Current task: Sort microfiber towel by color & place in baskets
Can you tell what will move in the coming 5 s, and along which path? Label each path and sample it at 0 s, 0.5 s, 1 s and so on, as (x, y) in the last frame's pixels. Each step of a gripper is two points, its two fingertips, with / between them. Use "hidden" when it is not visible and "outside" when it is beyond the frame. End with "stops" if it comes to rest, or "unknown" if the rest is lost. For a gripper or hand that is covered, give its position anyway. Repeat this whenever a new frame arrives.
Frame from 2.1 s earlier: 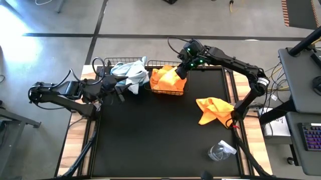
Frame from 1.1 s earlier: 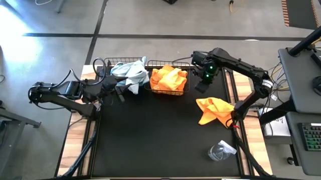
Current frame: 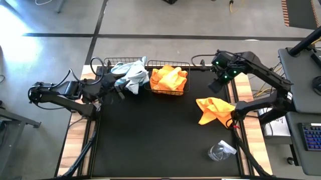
orange microfiber towel: (216, 111) (216, 111) (216, 111) (216, 111) (216, 111) (216, 110) (216, 110) (216, 110) (216, 110) (214, 110) (207, 105)
robot's right gripper: (213, 86)/(216, 84) (218, 96)/(221, 93) (220, 104)/(222, 101) (212, 104)/(214, 102) (211, 103)/(213, 100) (212, 105)/(215, 103) (211, 104)/(214, 101) (212, 106)/(215, 104) (212, 105)/(214, 104) (212, 106)/(212, 106) (206, 99)/(206, 99)

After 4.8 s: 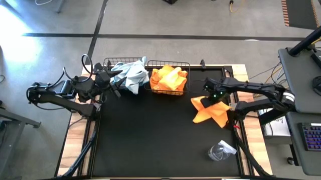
orange microfiber towel: (211, 110) (200, 97) (196, 84) (192, 71) (188, 62) (182, 57) (173, 58) (167, 63) (167, 68) (168, 75) (168, 78)
robot's right gripper: (209, 103)/(209, 103) (201, 89)/(201, 89) (200, 73)/(200, 73) (200, 61)/(200, 61) (199, 49)/(199, 49) (190, 47)/(190, 47) (179, 46)/(179, 46) (171, 52)/(171, 52) (171, 54)/(172, 54) (171, 56)/(173, 53) (174, 61)/(176, 58)

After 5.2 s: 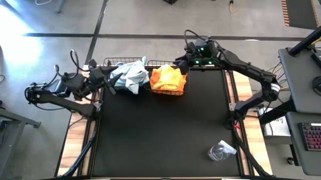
robot's left gripper: (119, 67)/(123, 73) (109, 65)/(113, 71) (98, 65)/(102, 71) (87, 62)/(90, 68) (82, 63)/(85, 67) (81, 63)/(84, 67) (86, 71)/(87, 76) (89, 76)/(89, 81) (92, 84)/(91, 89) (100, 88)/(99, 94) (112, 96)/(110, 102)
robot's right gripper: (175, 61)/(177, 59) (182, 61)/(184, 59) (187, 69)/(189, 67) (193, 74)/(195, 72) (203, 80)/(206, 79) (200, 77)/(201, 75) (203, 76)/(204, 73) (204, 80)/(204, 77) (207, 85)/(206, 82) (208, 92)/(207, 90) (212, 99)/(211, 96)

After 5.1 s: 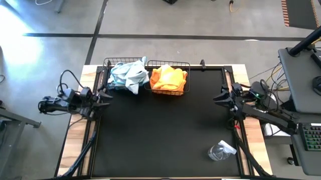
robot's left gripper: (113, 98)/(110, 104) (118, 102)/(116, 107) (122, 104)/(120, 110) (127, 107)/(125, 112) (128, 108)/(127, 113) (129, 109)/(127, 114) (130, 110)/(129, 115) (131, 111)/(130, 116) (130, 110)/(129, 115) (127, 107)/(125, 112) (124, 106)/(122, 111)
robot's right gripper: (213, 101)/(212, 98) (212, 106)/(210, 103) (207, 108)/(206, 105) stops

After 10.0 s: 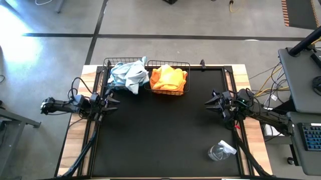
clear spray bottle: (221, 151) (217, 126) (212, 101) (208, 76) stops

